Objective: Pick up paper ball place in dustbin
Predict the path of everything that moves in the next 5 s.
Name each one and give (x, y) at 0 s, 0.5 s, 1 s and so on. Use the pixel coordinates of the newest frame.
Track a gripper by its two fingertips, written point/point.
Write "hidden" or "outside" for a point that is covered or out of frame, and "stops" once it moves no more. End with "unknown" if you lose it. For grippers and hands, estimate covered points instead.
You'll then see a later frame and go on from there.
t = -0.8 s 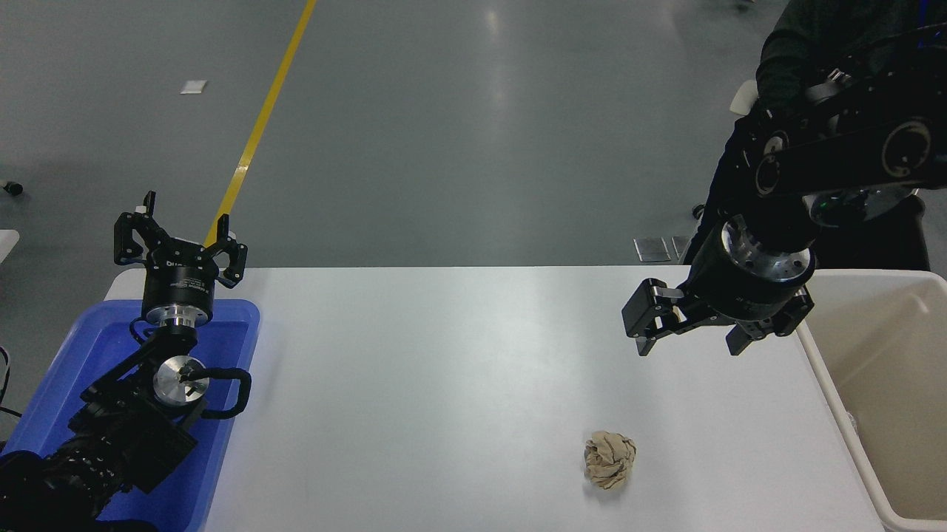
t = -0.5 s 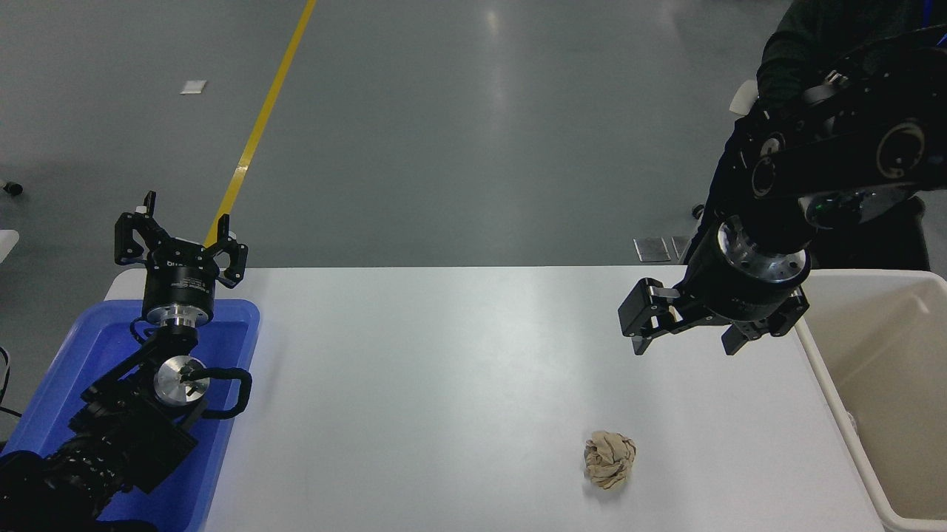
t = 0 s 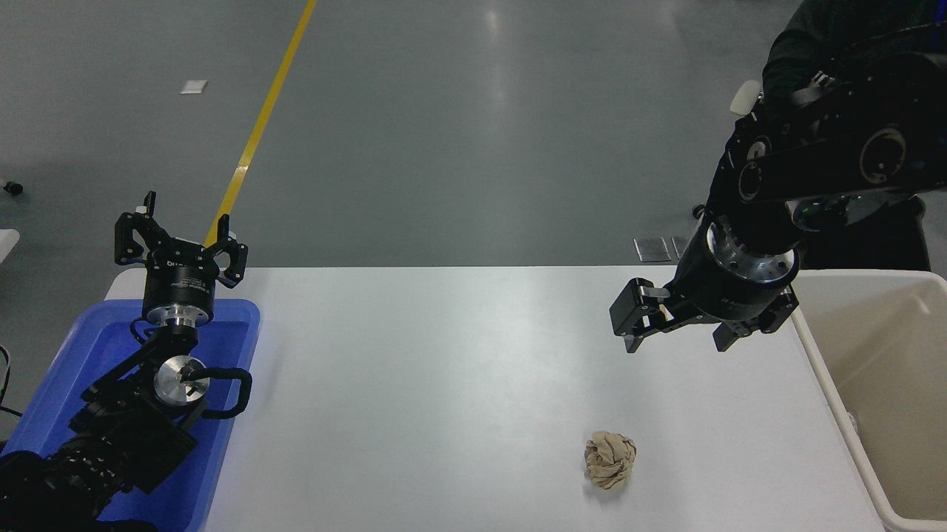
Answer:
crumpled brown paper ball: (610, 460) (610, 460) (610, 460) (610, 460) (610, 460) (608, 461) (602, 462) (582, 461) (573, 441) (580, 387) (658, 316)
robot's right gripper: (636, 344)/(719, 343) (626, 340)/(706, 340) (587, 373)/(659, 375) (573, 405)/(639, 412) (578, 425)/(640, 436) (580, 441)/(641, 454) (569, 442)/(622, 454) (581, 453)/(593, 456) (581, 440)/(581, 440) (586, 385)/(586, 385) (668, 309)/(668, 309)

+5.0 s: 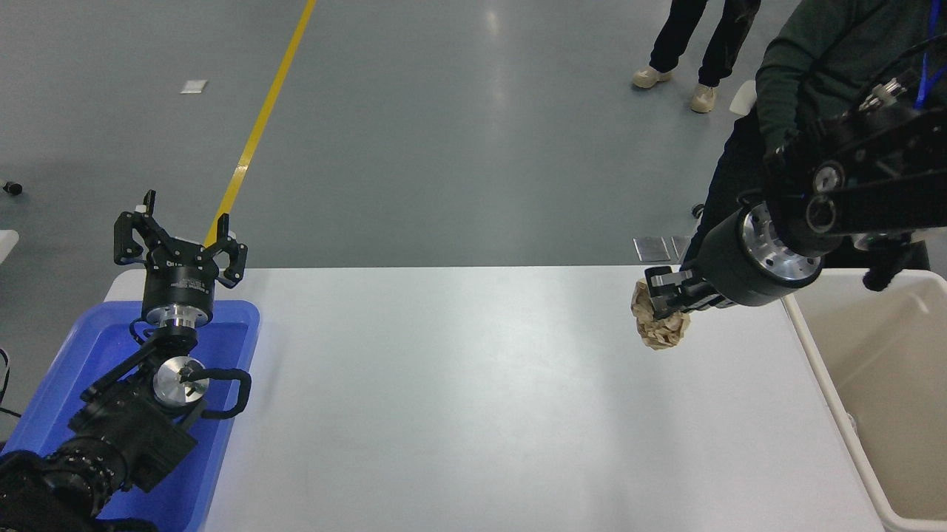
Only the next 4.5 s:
crumpled brown paper ball: (660, 315) (768, 204) hidden hidden (893, 365) (891, 381) hidden hidden hidden hidden
robot's right gripper: (670, 307)/(670, 307) (801, 184)/(801, 184) outside outside (908, 365)/(909, 375) (910, 357)/(911, 416) (915, 310)/(914, 368) (887, 199)/(866, 257) (732, 153)/(691, 205) (658, 189)/(611, 230)

